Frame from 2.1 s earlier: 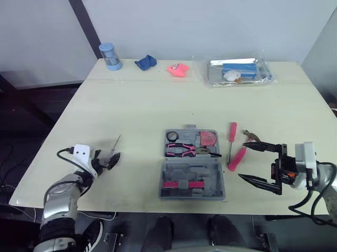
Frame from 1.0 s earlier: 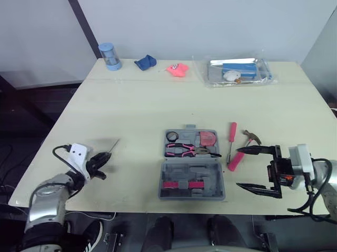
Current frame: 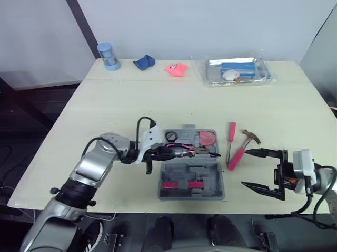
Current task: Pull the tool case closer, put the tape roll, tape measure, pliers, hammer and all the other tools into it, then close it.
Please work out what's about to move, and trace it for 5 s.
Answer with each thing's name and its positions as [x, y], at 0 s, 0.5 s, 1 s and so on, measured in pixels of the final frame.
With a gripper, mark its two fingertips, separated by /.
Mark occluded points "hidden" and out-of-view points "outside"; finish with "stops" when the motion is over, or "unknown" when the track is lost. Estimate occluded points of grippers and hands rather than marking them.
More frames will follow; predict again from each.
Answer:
clear tester screwdriver: [173, 154] [178, 160] [181, 161] [183, 164] stops
left gripper: [175, 152]/[176, 156] [181, 158]/[182, 162] [183, 160]/[183, 164] [184, 162]/[184, 166] [186, 162]/[187, 167] [190, 160]/[191, 169] [190, 156]/[189, 172] [194, 142]/[196, 154] [189, 157]/[190, 162] [187, 163]/[188, 166] [187, 160]/[187, 163]

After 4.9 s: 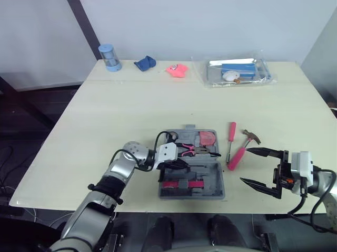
left gripper: [188, 164]/[189, 167] [181, 144]/[181, 148] [112, 148]/[126, 159] [93, 167]/[111, 175] [99, 156]/[117, 166] [126, 138]/[140, 154] [143, 131]/[153, 152] [151, 132]/[157, 155] [152, 130]/[161, 153] [153, 128]/[161, 151] [154, 126]/[162, 150]
right gripper: [240, 178]/[246, 150] [244, 166]/[254, 143] [272, 174]/[291, 163] [294, 193]/[316, 186] [288, 180]/[309, 172] [263, 157]/[281, 146] [249, 150]/[262, 135] [244, 154]/[251, 134] [238, 142]/[253, 135] [235, 140]/[247, 132] [237, 138]/[247, 134]

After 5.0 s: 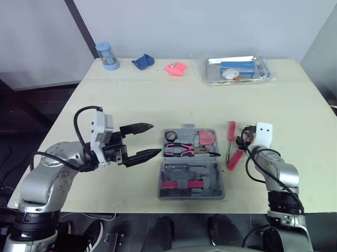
pink-handled claw hammer: [243, 150] [250, 162] [256, 175] [259, 196] [256, 191] [255, 188] [254, 186] [254, 186] [254, 186] [252, 185] [248, 183]
left gripper: [154, 126]/[162, 150] [157, 132]/[162, 157] [159, 137]/[161, 165] [164, 161]/[156, 197] [165, 159]/[157, 194] [163, 158]/[155, 193] [158, 155]/[152, 189] [156, 153]/[152, 187] [158, 150]/[156, 183] stops
right gripper: [237, 138]/[247, 134] [241, 148]/[249, 145] [245, 159]/[250, 156] [249, 176]/[253, 174] [248, 172]/[253, 169] [243, 168]/[254, 166] [250, 173]/[266, 163] [262, 181]/[255, 158] [263, 174]/[244, 159] [259, 170]/[244, 162] [254, 168]/[247, 165]

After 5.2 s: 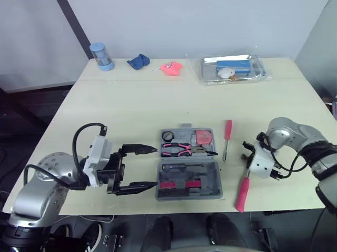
pink-handled claw hammer: [247, 182] [253, 177] [250, 162] [252, 158] [250, 159] [249, 161] [250, 160] [256, 160] [259, 158] [222, 161] [195, 169]
left gripper: [158, 150]/[158, 183] [159, 150]/[160, 183] [161, 151]/[161, 184] [162, 151]/[160, 185] [162, 153]/[158, 188] [161, 152]/[158, 187] [162, 152]/[158, 186] [161, 151]/[158, 185] [161, 150]/[157, 184] [147, 150]/[143, 182] [136, 150]/[132, 180]
right gripper: [252, 167]/[247, 166] [261, 171]/[258, 168] [258, 171]/[259, 167] [255, 172]/[259, 170] [251, 171]/[257, 168] [247, 167]/[260, 163] [244, 171]/[255, 168] [254, 169]/[261, 166] [261, 166]/[265, 163] [229, 165]/[231, 161] [206, 171]/[206, 167]

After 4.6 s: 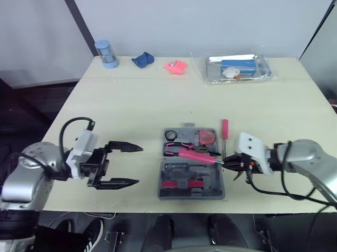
pink-handled claw hammer: [213, 162] [191, 171] [189, 172] stops
left gripper: [143, 150]/[140, 181] [134, 150]/[130, 180] [131, 153]/[126, 184] [130, 156]/[123, 188] [130, 157]/[123, 188] [131, 157]/[125, 189] [132, 158]/[126, 189] [128, 148]/[129, 174] [109, 148]/[121, 164] [109, 148]/[123, 162] [126, 139]/[137, 158]
right gripper: [222, 165]/[223, 161] [202, 172]/[202, 168] [198, 174]/[198, 170] [195, 175]/[195, 171] [193, 175]/[194, 170] [189, 171]/[192, 165] [188, 172]/[189, 169] [209, 154]/[210, 151] [255, 162]/[265, 158] [264, 166]/[280, 162] [244, 150]/[259, 147]

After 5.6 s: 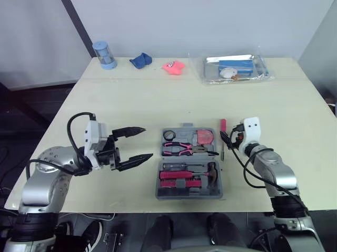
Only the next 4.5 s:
pink-handled screwdriver: [222, 138] [225, 137] [228, 137] [234, 142] [221, 160] [194, 178] [184, 191] [183, 191] [178, 192] [178, 192]
left gripper: [146, 129]/[153, 154] [148, 127]/[156, 151] [151, 124]/[159, 149] [150, 126]/[156, 152] [142, 140]/[143, 168] [135, 159]/[130, 191] [133, 167]/[127, 201] [133, 169]/[125, 203] stops
right gripper: [220, 131]/[233, 129] [223, 134]/[232, 131] [226, 136]/[231, 134] [230, 145]/[236, 140] [217, 164]/[220, 155] [195, 182]/[195, 175] [186, 194]/[186, 188] [184, 194]/[184, 188] [180, 195]/[180, 187] [178, 193]/[178, 182]

